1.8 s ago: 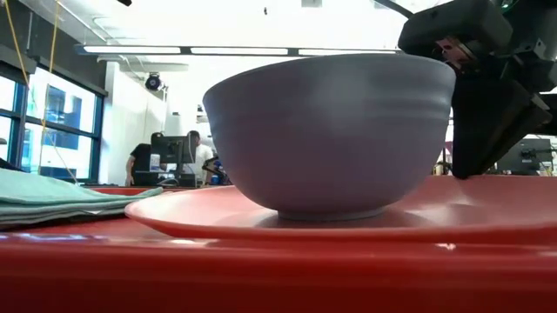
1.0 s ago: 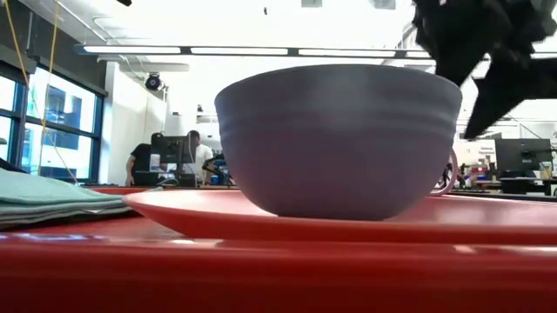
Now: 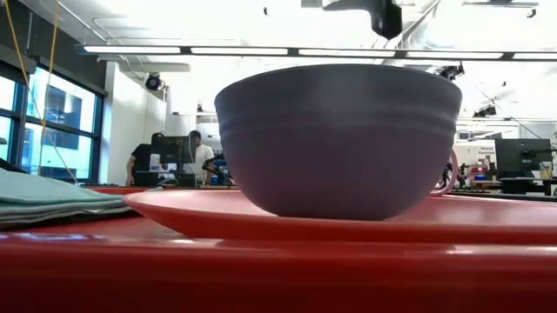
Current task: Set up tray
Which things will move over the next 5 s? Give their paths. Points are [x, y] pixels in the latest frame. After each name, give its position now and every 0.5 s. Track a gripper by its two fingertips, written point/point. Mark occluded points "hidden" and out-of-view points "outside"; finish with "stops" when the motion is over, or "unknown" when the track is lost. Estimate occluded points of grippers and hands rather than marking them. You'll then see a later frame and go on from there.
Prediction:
purple bowl: [338, 139] [338, 139] [338, 139] [338, 139] [338, 139] [338, 139] [338, 139] [340, 139] [343, 139] [356, 138] [369, 136]
coral red plate: [350, 217] [350, 217] [350, 217] [350, 217] [350, 217] [350, 217] [350, 217] [351, 218] [354, 218] [363, 221] [372, 224]
red tray: [278, 242] [278, 242] [278, 242] [278, 242] [278, 242] [278, 242] [278, 242] [278, 243] [278, 244] [278, 250] [278, 255]
folded green napkin: [57, 200] [57, 200] [57, 200] [57, 200] [57, 200] [57, 201] [57, 202] [58, 204] [59, 204] [65, 204] [72, 204]
robot's left gripper: outside [73, 36]/[28, 4] outside outside outside outside outside outside outside outside outside
robot's right gripper: outside/[321, 6] outside outside/[352, 2] outside outside outside stops

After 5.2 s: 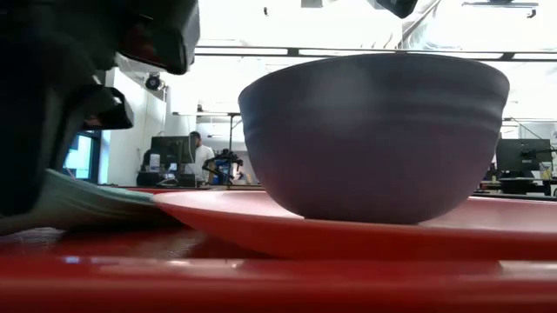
folded green napkin: [74, 203] [74, 198] [74, 217] stops
robot's left gripper: [26, 211]/[22, 210] [78, 196]/[74, 193] [92, 200]/[54, 172] [90, 209]/[31, 168] [120, 160]/[97, 134] [143, 166]/[131, 167] [138, 192]/[124, 196] [129, 213]/[121, 216] [119, 214]/[118, 215] [105, 214]/[105, 214] [107, 214]/[107, 214]

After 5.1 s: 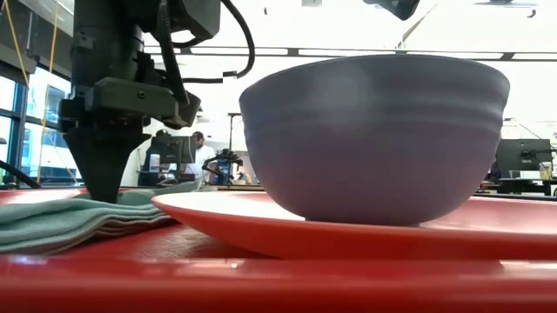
robot's left gripper: [107, 214]/[108, 214] [97, 214]/[99, 215] [103, 199]/[104, 202] [88, 184]/[92, 195] [107, 87]/[114, 94] [106, 82]/[120, 86] [104, 137]/[134, 131] [104, 167]/[136, 166] [101, 182]/[133, 184] [96, 203]/[129, 203] [110, 203]/[117, 203]
robot's right gripper: outside outside outside outside outside/[368, 1] outside/[368, 4] outside/[363, 8] outside/[363, 9] outside/[364, 9] outside/[367, 12] outside/[369, 13]

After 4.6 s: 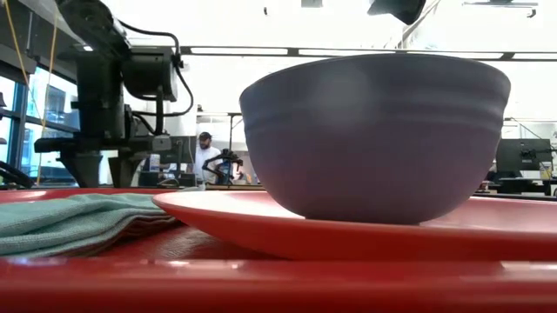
green-handled spoon: hidden hidden [128, 168] [109, 86] [94, 66] [91, 68] [131, 36] [170, 3] [112, 31] [97, 75] [131, 124]
robot's left gripper: [98, 203]/[126, 203] [111, 202]/[117, 202] [127, 179]/[132, 180] [117, 90]/[120, 89] [26, 29]/[30, 23] [44, 81]/[53, 73] [107, 105]/[117, 102] outside [112, 37]/[122, 34] [117, 74]/[127, 73] [143, 125]/[157, 124]
robot's right gripper: outside/[367, 12] outside/[370, 14] outside/[370, 14] outside/[373, 18] outside/[373, 17] outside/[372, 16] outside/[375, 13] outside/[379, 14] outside/[386, 4] outside outside

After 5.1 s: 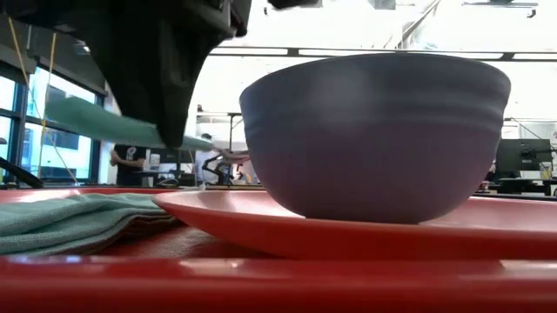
green-handled spoon: [139, 134] [121, 132] [100, 136] [92, 138] [84, 192] [83, 206] stops
robot's left gripper: [156, 139]/[170, 139] [132, 144]/[146, 145] [84, 139]/[97, 140] [51, 135]/[64, 137] [57, 137]/[99, 139] [112, 65]/[137, 64] [199, 44]/[199, 44] [178, 21]/[178, 21] [63, 74]/[63, 74] [50, 131]/[50, 131] [68, 172]/[68, 172]

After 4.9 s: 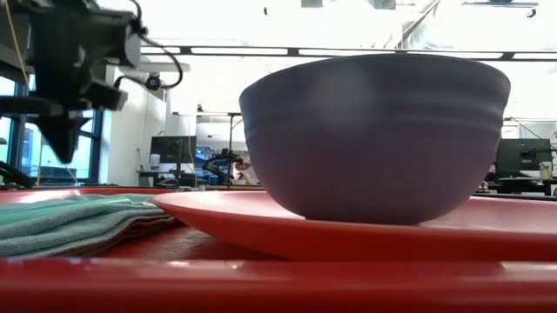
black-handled knife: hidden hidden hidden hidden hidden hidden [118, 155] [139, 104] [160, 11] [139, 1] [99, 19]
robot's left gripper: [72, 163]/[71, 163] [98, 178]/[98, 178] [98, 192]/[95, 194] [107, 191]/[98, 197] [93, 205]/[86, 210] [98, 207]/[97, 208] [127, 173]/[126, 174] [155, 117]/[154, 116] [168, 15]/[169, 12] [150, 2]/outside [88, 14]/[91, 9]

